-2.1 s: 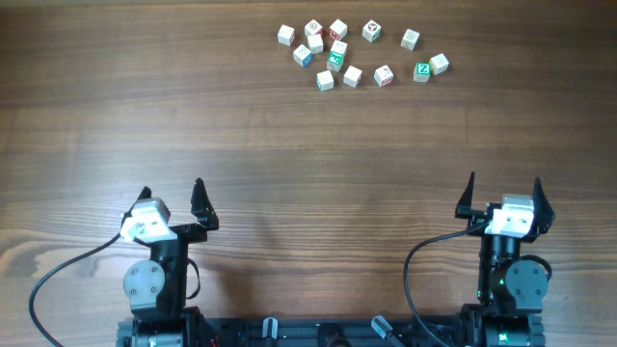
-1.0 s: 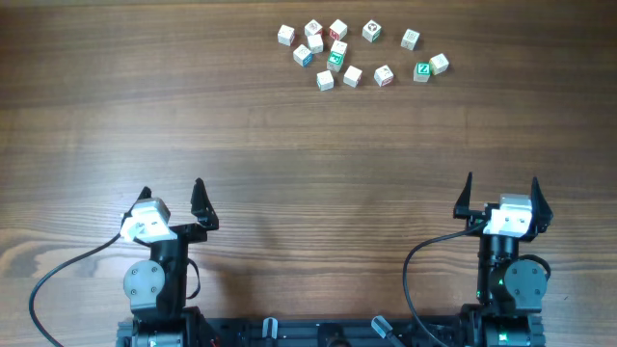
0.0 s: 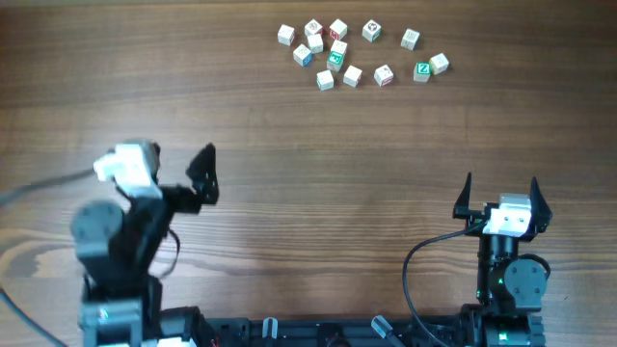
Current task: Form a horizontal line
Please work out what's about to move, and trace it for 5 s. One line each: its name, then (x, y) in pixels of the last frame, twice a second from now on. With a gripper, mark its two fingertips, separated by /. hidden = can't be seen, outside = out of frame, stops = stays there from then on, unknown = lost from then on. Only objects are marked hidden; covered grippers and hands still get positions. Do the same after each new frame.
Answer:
left gripper: (154, 143)/(210, 144) (216, 89)/(254, 91) (285, 40)/(314, 40) (310, 79)/(337, 79) (316, 87)/(332, 87) (321, 116)/(340, 116) (320, 128)/(337, 128) (310, 128)/(327, 128) (308, 130)/(325, 131) (313, 138)/(330, 139) (312, 140)/(329, 141)

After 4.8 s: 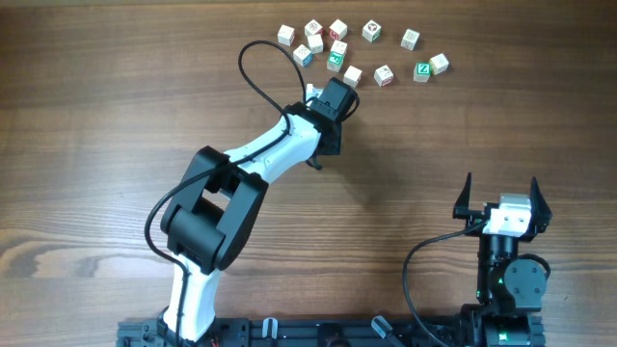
left gripper: (316, 143)/(334, 144) (306, 137)/(323, 138) (306, 137)/(323, 138) (306, 137)/(323, 137) (306, 137)/(323, 136) (306, 138)/(323, 135) (306, 138)/(323, 135) (299, 140)/(327, 136) (282, 122)/(320, 119) (282, 127)/(319, 132) (297, 138)/(324, 141)

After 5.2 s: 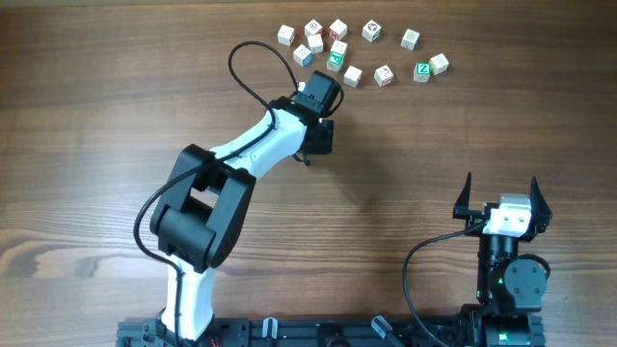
left gripper: (303, 140)/(326, 142) (300, 137)/(330, 139) (298, 136)/(332, 136) (298, 136)/(331, 133) (297, 136)/(329, 132) (297, 136)/(329, 132) (298, 136)/(331, 134) (283, 136)/(320, 135) (209, 150)/(263, 146) (172, 200)/(229, 197) (172, 200)/(229, 197)
right gripper: (469, 173)/(534, 176) (469, 173)/(534, 176) (469, 173)/(534, 176) (469, 173)/(534, 176) (469, 173)/(534, 176) (469, 173)/(534, 176) (469, 173)/(534, 176) (469, 173)/(534, 176) (469, 173)/(534, 176) (458, 177)/(522, 175) (410, 192)/(463, 166)

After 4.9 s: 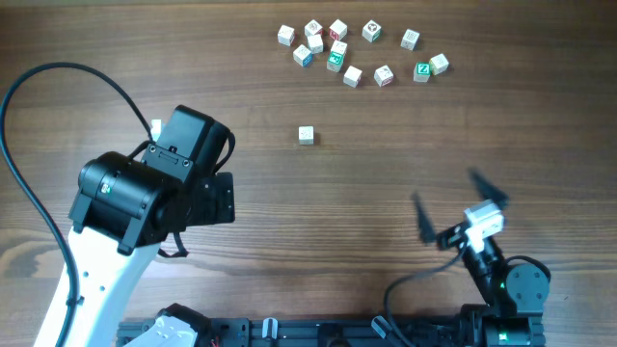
white block with red side: (384, 75) (384, 75) (384, 75) (384, 75) (384, 75) hidden hidden hidden hidden hidden (336, 135)
right gripper: (415, 194)/(471, 169) (393, 183)/(427, 157) (381, 150)/(408, 131) (374, 103)/(406, 94) (371, 68)/(403, 68) (383, 76)/(401, 76) (389, 78)/(408, 78) (349, 119)/(367, 119) (324, 137)/(349, 137) (320, 131)/(357, 131) (328, 103)/(368, 103)

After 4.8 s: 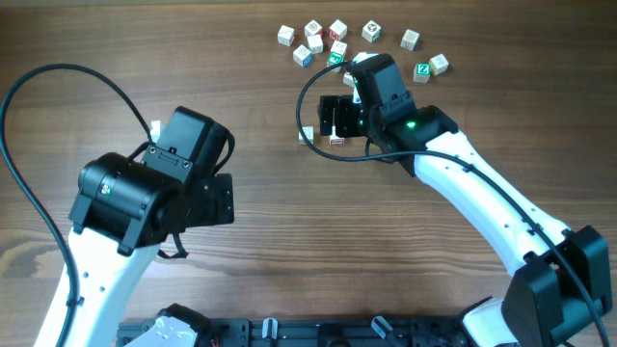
white block with red side: (336, 135) (336, 135) (336, 135) (336, 135) (336, 135) (336, 135) (336, 135) (328, 135) (320, 136) stops
green letter block: (335, 62) (335, 62) hidden hidden hidden hidden hidden hidden hidden (360, 138) (360, 138)
right gripper: (323, 119)/(362, 119) (337, 80)/(377, 80) (315, 58)/(351, 58) (323, 64)/(345, 64) (326, 65)/(344, 65) (355, 74)/(373, 74) (364, 106)/(383, 106) (349, 130)/(375, 130) (355, 130)/(394, 132) (373, 138)/(420, 143) (359, 148)/(402, 152)

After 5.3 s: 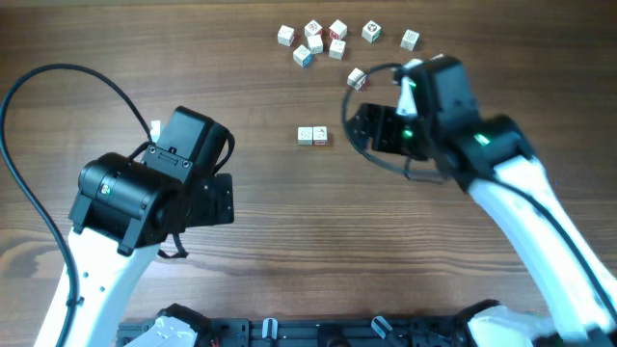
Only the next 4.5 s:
green letter block: hidden hidden (360, 138) (358, 137) (354, 136) (349, 135) hidden (346, 136) stops
right gripper: (349, 125)/(386, 131) (359, 123)/(377, 127) (363, 129)/(371, 133) (357, 141)/(366, 144) (351, 139)/(361, 142) (349, 136)/(358, 137) (345, 133)/(355, 133) (353, 137)/(361, 140) (347, 140)/(356, 142) (345, 136)/(354, 137)

